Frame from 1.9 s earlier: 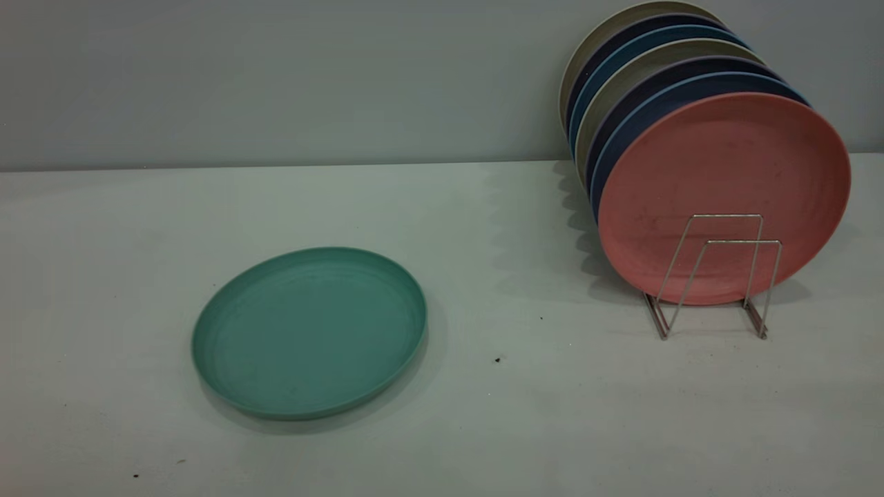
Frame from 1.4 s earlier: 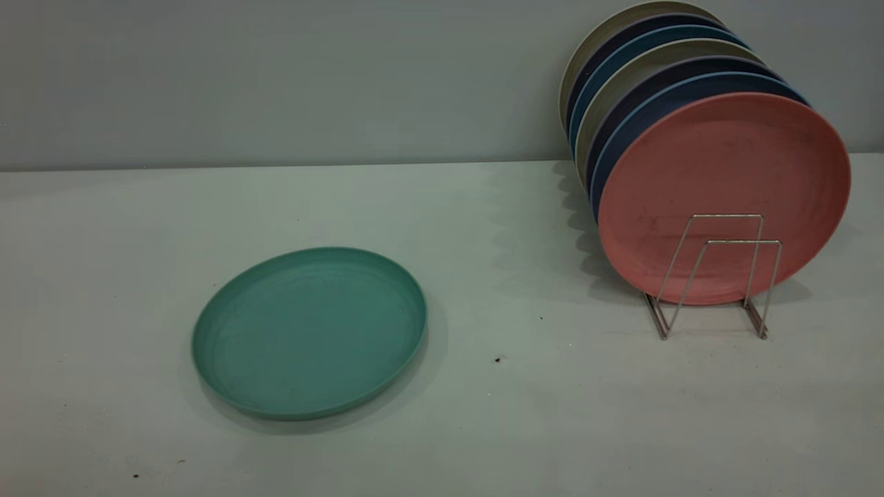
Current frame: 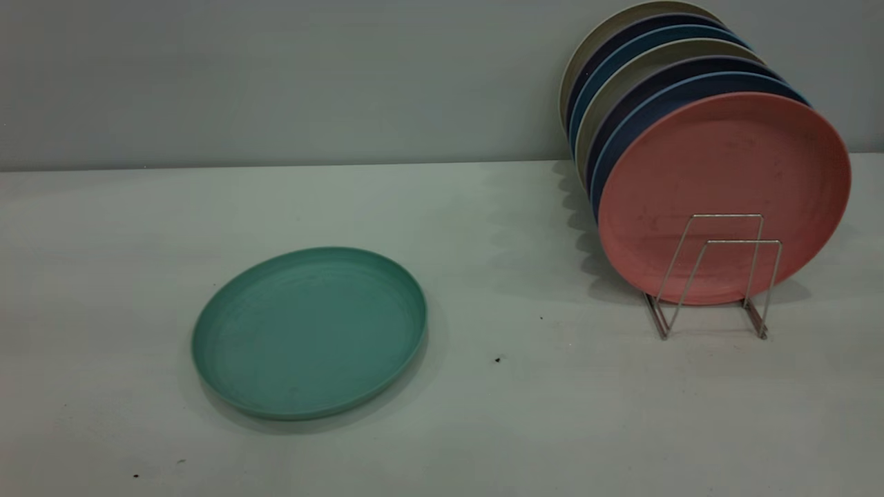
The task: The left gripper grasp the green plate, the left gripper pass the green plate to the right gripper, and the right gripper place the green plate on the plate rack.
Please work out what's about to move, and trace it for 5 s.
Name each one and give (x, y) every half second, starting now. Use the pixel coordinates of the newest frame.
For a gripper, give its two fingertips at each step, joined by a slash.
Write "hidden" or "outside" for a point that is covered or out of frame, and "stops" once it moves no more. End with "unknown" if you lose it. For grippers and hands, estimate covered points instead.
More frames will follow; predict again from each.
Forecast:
green plate: (309, 333) (309, 333) (309, 333) (309, 337) (309, 341) (317, 316) (355, 269) (377, 243) (455, 189) (583, 107) (651, 107)
robot's left gripper: outside outside/(57, 167) (130, 288)/(188, 282) (194, 349)/(238, 341) (216, 339)/(220, 339) (212, 272)/(213, 272) (246, 245)/(247, 245) (276, 220)/(278, 219) (244, 239)/(284, 219) (201, 126)/(237, 105) (196, 108)/(233, 86)
robot's right gripper: outside (796, 127)/(844, 132) (512, 222)/(558, 224) (504, 265)/(549, 265) (489, 266)/(535, 272) (468, 224)/(500, 251) (474, 243)/(506, 269) (455, 253)/(467, 263) (476, 256)/(483, 260) (648, 103)/(653, 100) (818, 11)/(819, 0)

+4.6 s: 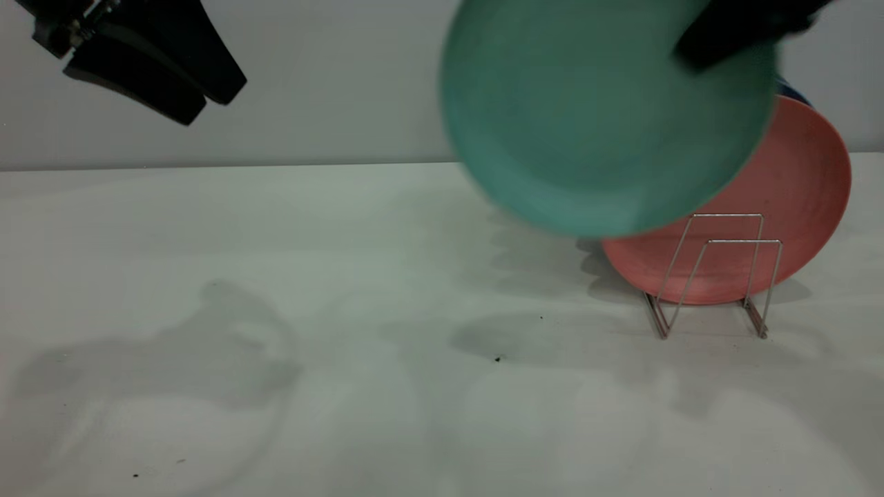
green plate: (609, 91) (661, 111) (714, 131) (735, 180) (742, 224) stops
robot's left gripper: (197, 111)/(233, 89) (196, 108)/(233, 86) (197, 107)/(233, 86) (198, 104)/(234, 83) (197, 103)/(234, 83) outside outside outside outside outside outside
robot's right gripper: (690, 53)/(693, 46) (828, 21)/(829, 11) (815, 87)/(815, 78) (798, 103)/(800, 85) (780, 85)/(785, 53) outside outside outside outside outside outside

